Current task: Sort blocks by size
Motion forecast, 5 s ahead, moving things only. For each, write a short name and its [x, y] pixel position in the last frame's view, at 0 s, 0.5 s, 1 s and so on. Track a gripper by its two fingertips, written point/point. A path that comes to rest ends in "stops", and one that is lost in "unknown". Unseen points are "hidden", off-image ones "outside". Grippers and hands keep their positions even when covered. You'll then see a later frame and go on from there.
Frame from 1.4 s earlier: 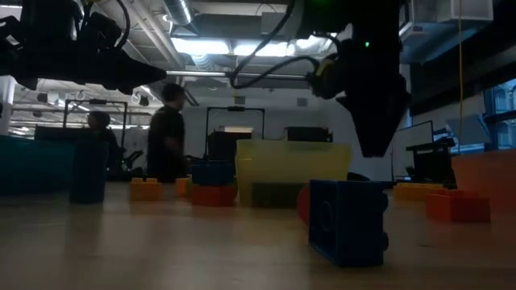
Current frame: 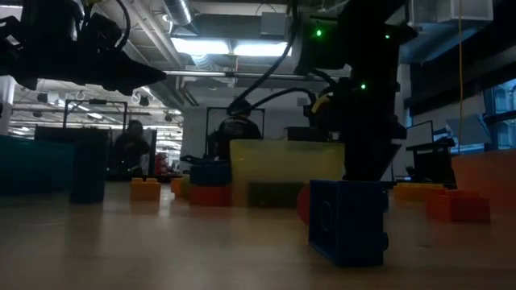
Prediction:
blue cylinder block: [88, 172] [88, 172] [88, 172] [88, 172] [88, 172] [88, 172] [89, 172] [89, 172] [105, 144] [102, 84] hidden
light green cylinder block: [206, 188] [202, 188] [198, 188] stops
robot's left gripper: [167, 77]/[167, 77] [167, 78]/[167, 78] [167, 78]/[167, 78] [167, 76]/[167, 76] [172, 32]/[164, 20] [148, 68]/[128, 56] [112, 134]/[82, 128] [108, 158]/[78, 155] [110, 165]/[90, 163] [127, 76]/[115, 68] [35, 86]/[31, 85]
robot's right gripper: [355, 194]/[368, 190] [376, 198]/[383, 195] [360, 131]/[366, 130] [277, 98]/[283, 104] [316, 98]/[314, 98] [326, 54]/[327, 56] [325, 48]/[327, 52] [326, 48]/[327, 51] [324, 47]/[326, 51] [349, 60]/[346, 61] [385, 112]/[383, 109]

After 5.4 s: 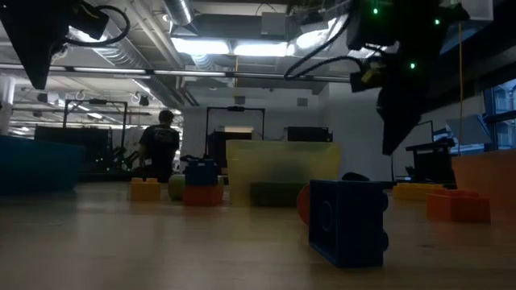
long yellow brick: [419, 192] [419, 192] [419, 192] [418, 192] [416, 192] [353, 135] [319, 109] [305, 103] [291, 96] [289, 95] [287, 92]
robot's left gripper: [42, 87]/[40, 86] [66, 88]/[63, 83] [73, 87]/[70, 82] [73, 87]/[71, 82] [79, 87]/[77, 82] [137, 67]/[133, 55] [173, 92]/[177, 87] [176, 147]/[188, 148] [181, 152]/[194, 152] [181, 152]/[194, 152] [186, 163]/[199, 164]
robot's right gripper: [386, 152]/[389, 147] [401, 174]/[409, 169] [395, 177]/[403, 174] [403, 190]/[410, 185] [405, 198]/[411, 193] [343, 132]/[347, 133] [289, 91]/[294, 99] [282, 91]/[287, 98] [277, 88]/[283, 94] stops

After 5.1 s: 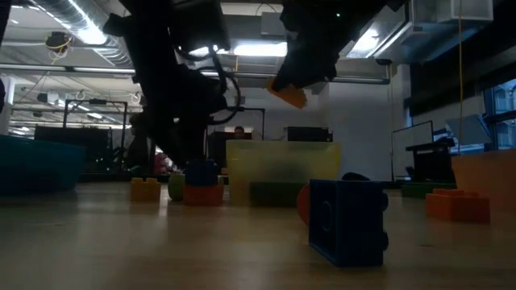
long yellow brick: [286, 92] [283, 117] [282, 116] [281, 115] [281, 115] [281, 115] [291, 164] [293, 174] stops
robot's left gripper: [185, 166]/[199, 168] [192, 167]/[206, 169] [181, 133]/[192, 137] [173, 116]/[182, 115] [176, 115]/[183, 115] [176, 115]/[183, 115] [176, 115]/[183, 115] [176, 115]/[182, 116] [187, 111]/[199, 104] [209, 126]/[221, 115] [192, 166]/[205, 162]
robot's right gripper: [273, 85]/[280, 91] [271, 112]/[278, 114] [270, 111]/[277, 113] [269, 110]/[276, 112] [269, 110]/[276, 112] [269, 109]/[275, 112] [260, 102]/[273, 109] [264, 106]/[276, 112] [304, 104]/[307, 103] [338, 95]/[343, 93] [342, 107]/[345, 107]

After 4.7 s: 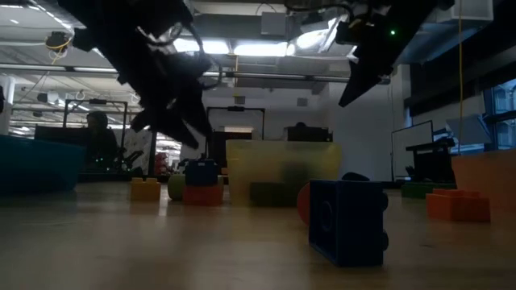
yellow-orange brick: hidden hidden [171, 182] [198, 161] [232, 136] [259, 115] [261, 117] [267, 129] [282, 141] [270, 169] [270, 169]
robot's left gripper: [199, 145]/[212, 137] [187, 182]/[201, 179] [189, 192]/[199, 190] [217, 140]/[225, 132] [263, 108]/[271, 96] [270, 119]/[278, 109] [273, 115]/[280, 106] [279, 133]/[287, 123] [279, 127]/[289, 118] [276, 117]/[285, 114] [270, 128]/[277, 125]

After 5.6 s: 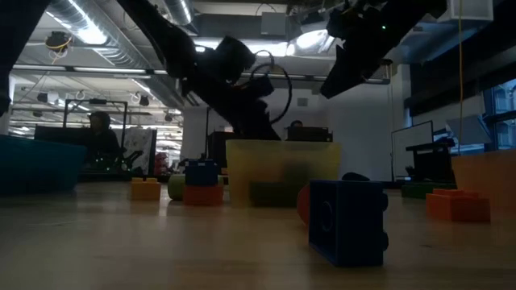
robot's left gripper: [278, 148]/[282, 149] [278, 161]/[282, 162] [275, 165]/[279, 166] [232, 144]/[243, 145] [179, 158]/[194, 162] [152, 180]/[167, 185] [172, 169]/[179, 170] [76, 94]/[83, 93] outside/[5, 126] [8, 125]/[12, 129] [74, 121]/[81, 119]
robot's right gripper: [322, 90]/[328, 95] [321, 90]/[327, 94] [321, 90]/[328, 94] [322, 91]/[328, 94] [326, 94]/[331, 97] [327, 96]/[333, 98] [333, 102]/[339, 102] [361, 118]/[369, 118] [386, 139]/[398, 131] [405, 164]/[418, 159] [418, 183]/[425, 175]

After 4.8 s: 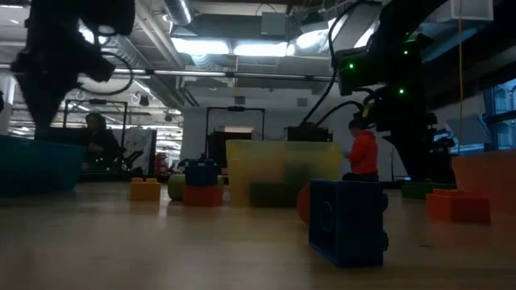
long dark green brick: [423, 189] [423, 189] [420, 188] [368, 132] [332, 146] [297, 160] [278, 168] stops
robot's left gripper: [39, 123]/[45, 125] [112, 113]/[117, 106] [151, 96]/[154, 87] [167, 89]/[166, 80] [165, 116]/[164, 111] [171, 117]/[167, 110] [145, 80]/[134, 61] outside outside outside outside
robot's right gripper: [414, 175]/[422, 169] [425, 192]/[428, 184] [418, 194]/[419, 190] [364, 133]/[366, 136] [286, 86]/[288, 95] [269, 116]/[273, 124] [307, 99]/[294, 106] [330, 108]/[313, 110] [327, 108]/[310, 110] [317, 108]/[303, 110] [316, 108]/[302, 109]

